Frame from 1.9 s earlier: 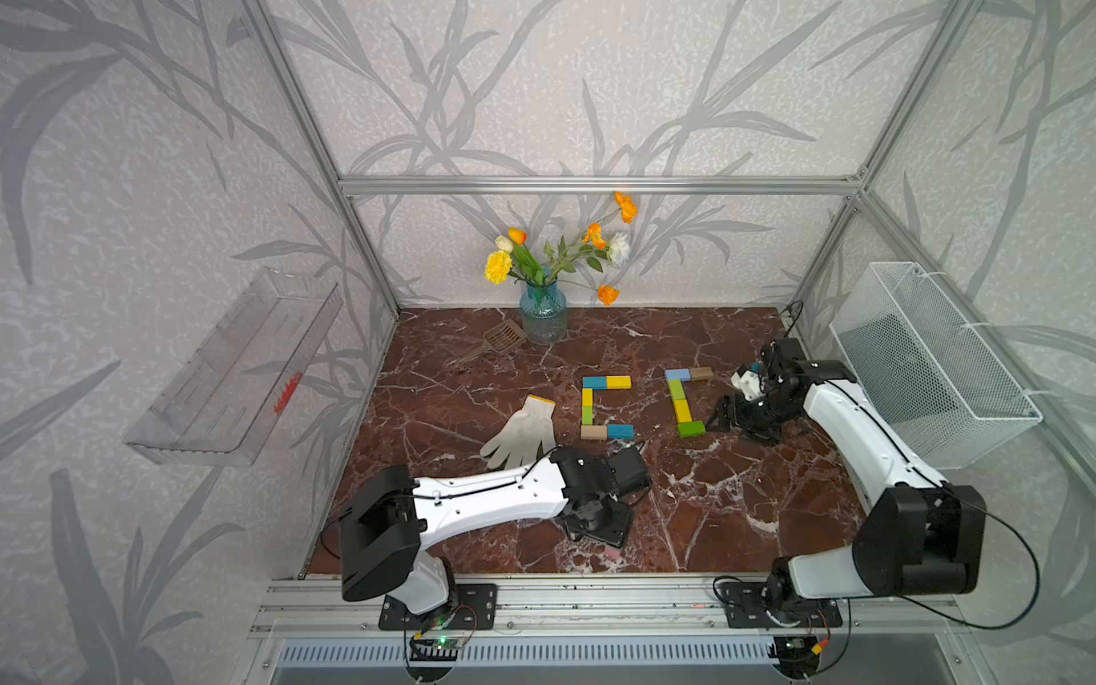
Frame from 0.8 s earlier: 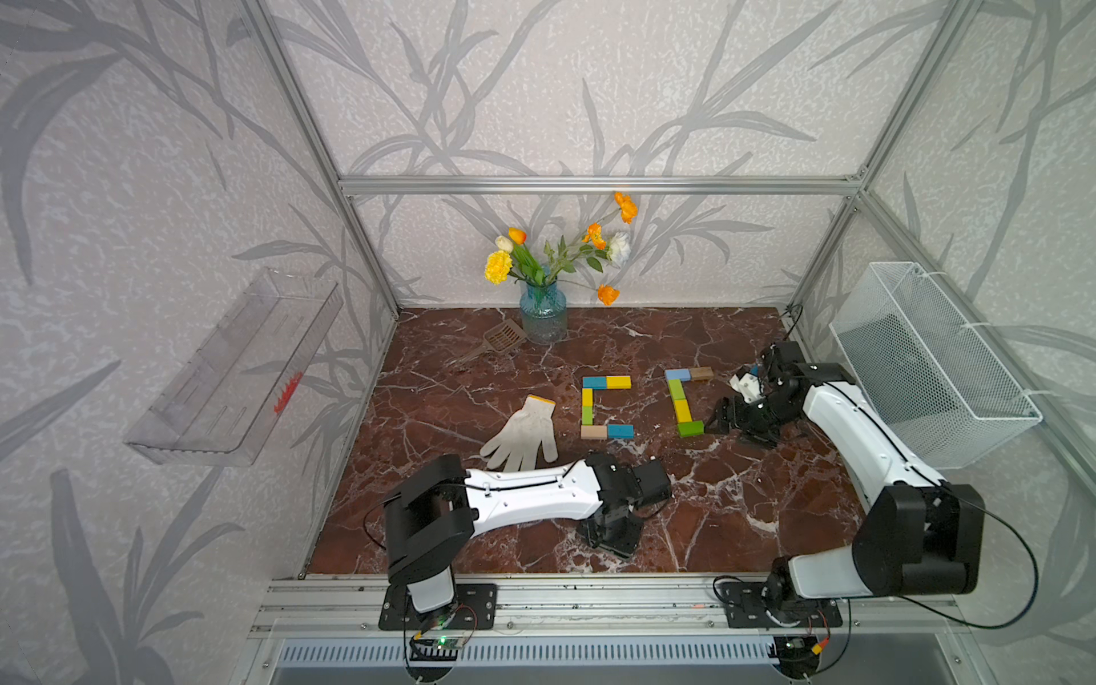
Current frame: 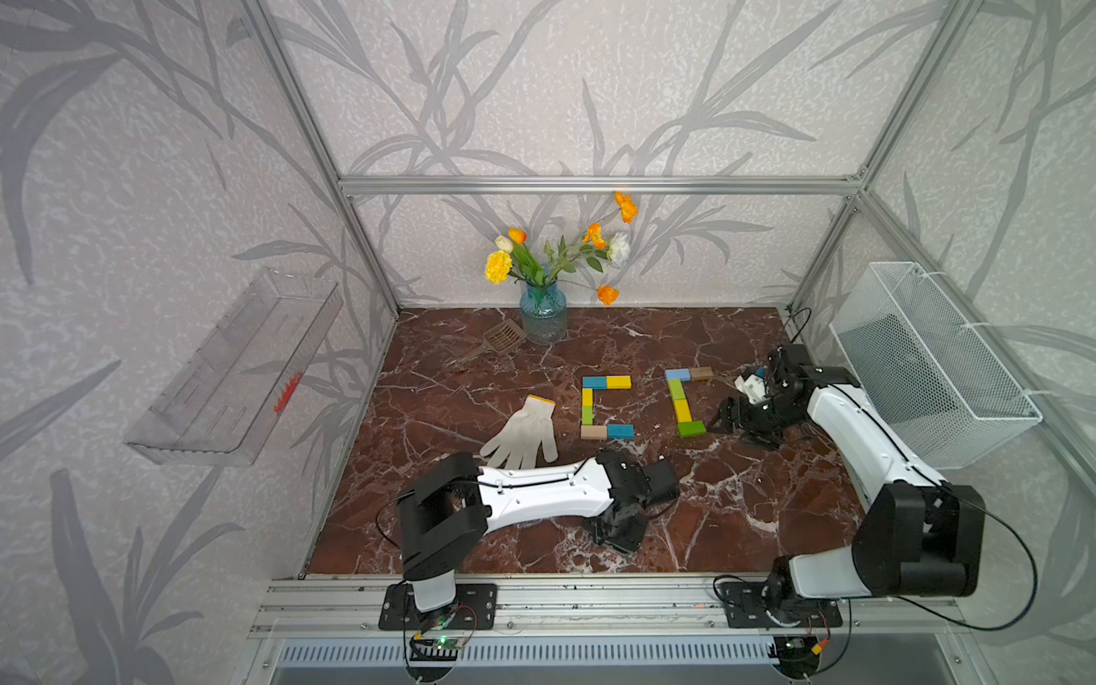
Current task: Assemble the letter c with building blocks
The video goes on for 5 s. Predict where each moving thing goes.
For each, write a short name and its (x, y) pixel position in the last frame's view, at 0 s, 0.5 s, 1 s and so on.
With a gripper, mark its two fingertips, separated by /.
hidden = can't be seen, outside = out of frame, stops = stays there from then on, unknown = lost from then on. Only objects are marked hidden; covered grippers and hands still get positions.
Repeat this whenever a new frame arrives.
pink block: hidden hidden (615, 425) (623, 404) (642, 392) (647, 384) (650, 386) (653, 388) (665, 392) (693, 401) (720, 409)
robot's left gripper: (609, 543)/(622, 550) (613, 488)/(625, 490) (607, 417)/(617, 412) (616, 407)/(623, 399) (632, 394)/(637, 384) (637, 387)/(642, 377) (641, 389)/(645, 379) (646, 392)/(650, 381) (647, 391)/(651, 380) (637, 403)/(648, 379) (612, 406)/(630, 395)
robot's right gripper: (708, 430)/(737, 442) (699, 429)/(718, 438) (676, 425)/(687, 424) (666, 424)/(672, 412) (662, 426)/(666, 412) (659, 415)/(665, 398) (654, 396)/(658, 383) (655, 396)/(656, 385) (662, 394)/(662, 388) (678, 395)/(679, 392) (724, 413)/(727, 414)

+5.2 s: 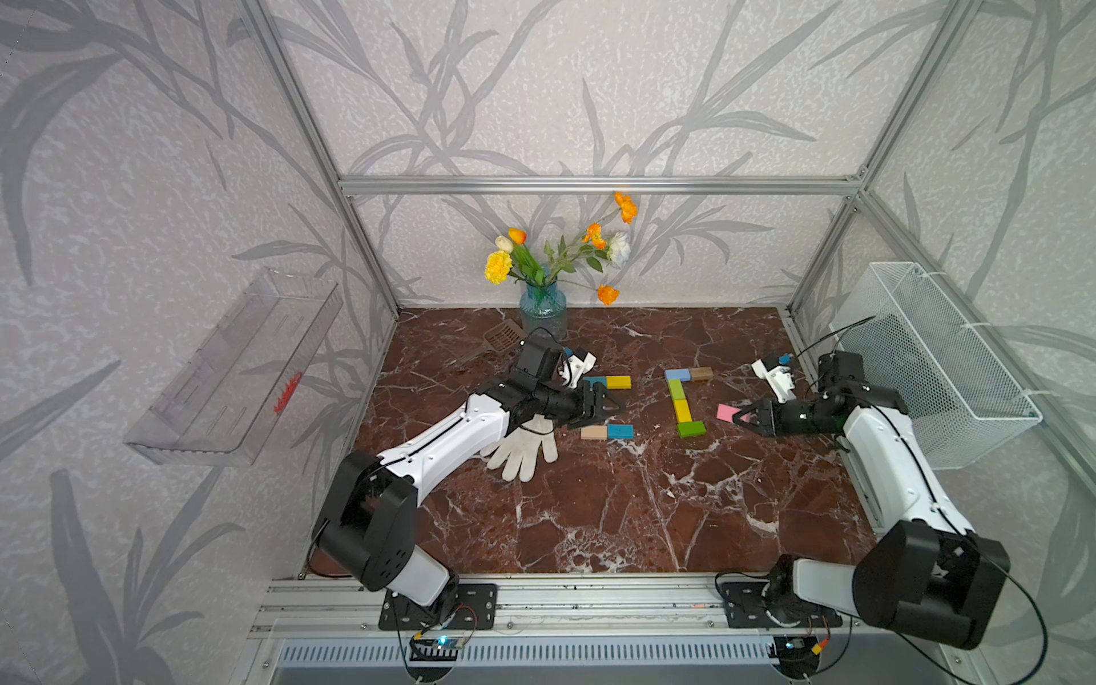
robot's left gripper: (606, 417)/(624, 410) (605, 422)/(622, 419) (594, 423)/(613, 426) (589, 427)/(609, 434) stops

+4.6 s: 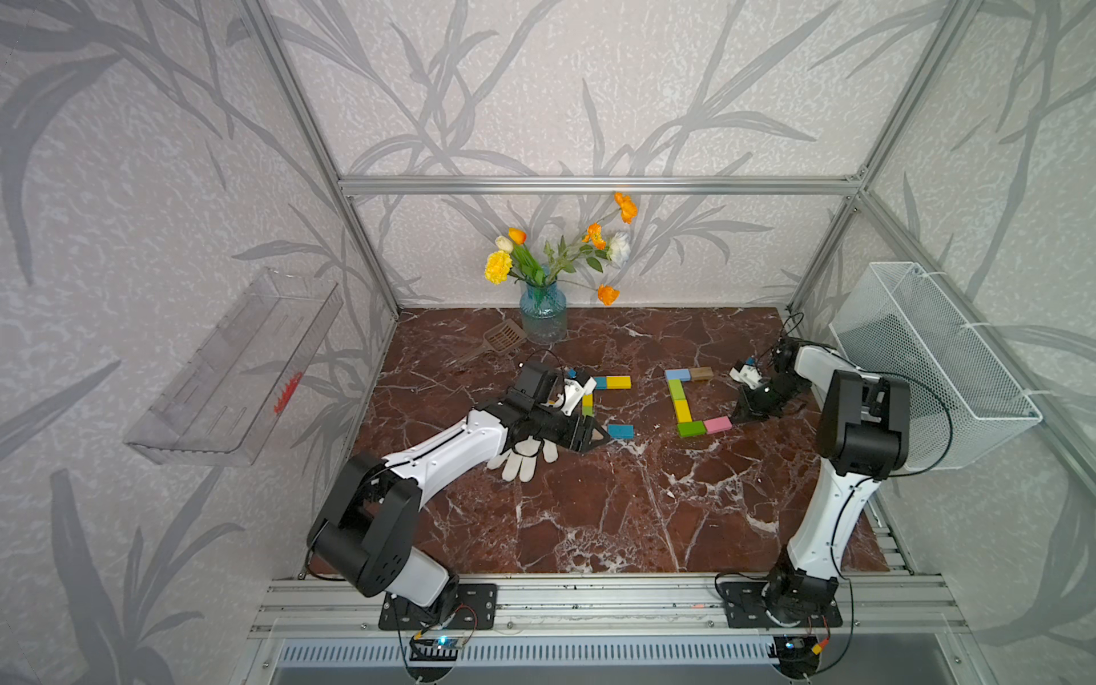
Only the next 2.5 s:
robot's left gripper: (589, 432)/(608, 439) (590, 432)/(608, 439) (564, 407)/(591, 420) (467, 388)/(512, 392) (430, 410)/(475, 404) (425, 410)/(466, 402)
robot's right gripper: (732, 421)/(733, 422) (728, 422)/(729, 422) (737, 421)/(755, 423) (712, 427)/(745, 424) (703, 413)/(742, 406) (702, 409)/(741, 403)

